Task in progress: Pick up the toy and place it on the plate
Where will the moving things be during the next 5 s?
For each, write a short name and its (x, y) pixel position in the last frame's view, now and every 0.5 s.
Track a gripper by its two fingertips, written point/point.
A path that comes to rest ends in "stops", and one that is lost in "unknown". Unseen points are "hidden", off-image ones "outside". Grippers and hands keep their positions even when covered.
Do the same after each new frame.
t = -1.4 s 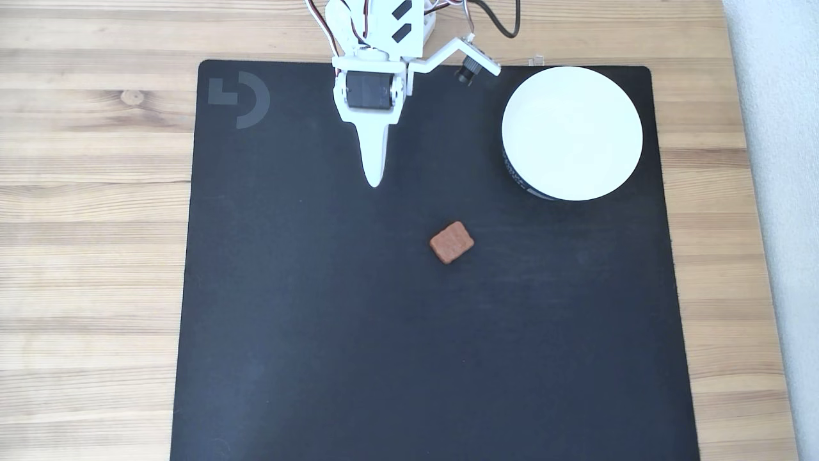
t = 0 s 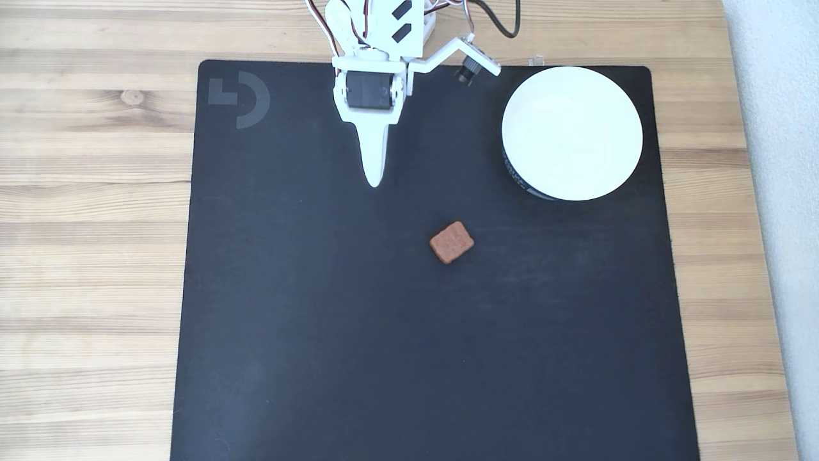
gripper: (375, 186)/(375, 186) (375, 186)/(375, 186) (375, 186)/(375, 186) (375, 186)/(375, 186) (375, 186)/(375, 186) (375, 186)/(375, 186) (375, 185)/(375, 185) (390, 183)/(390, 183) (457, 252)/(457, 252) (475, 264)/(475, 264) (471, 240)/(471, 240)

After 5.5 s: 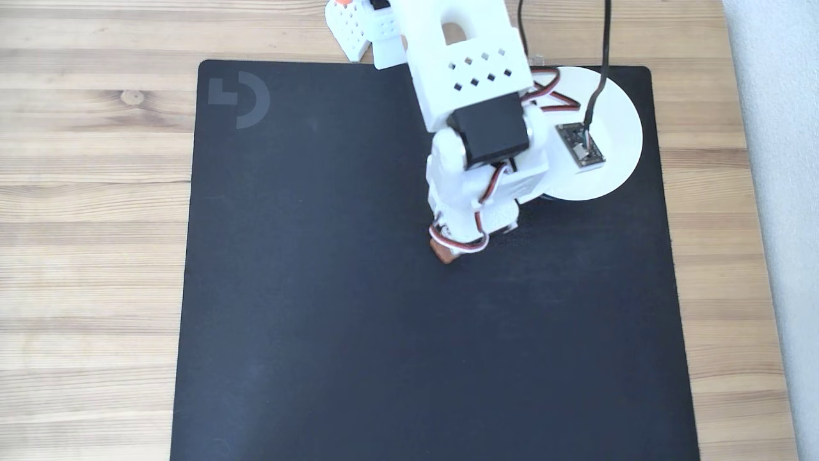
brown toy block: (452, 242) (452, 242) (452, 242) (452, 242) (452, 242) hidden hidden hidden hidden hidden (590, 215)
gripper: (456, 228)/(460, 238) (448, 218)/(468, 260) (445, 217)/(472, 256) (445, 217)/(471, 255) (435, 214)/(459, 253) (430, 220)/(452, 256) (429, 224)/(450, 260) (431, 233)/(441, 250) (432, 233)/(437, 243) (462, 248)/(468, 258) (581, 228)/(590, 238)

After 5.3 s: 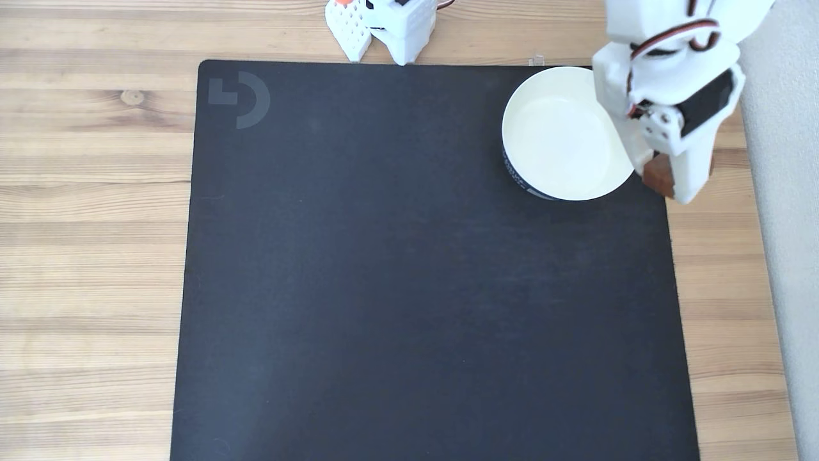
brown toy block: (676, 172) (635, 114) (576, 114) (573, 123) (571, 131) stops
gripper: (662, 175)/(673, 183) (619, 123)/(628, 128) (566, 120)/(573, 126) (567, 121)/(586, 137) (570, 143)/(578, 152) (453, 212)/(453, 212) (360, 186)/(360, 186) (381, 194)/(381, 194) (381, 185)/(381, 186) stops

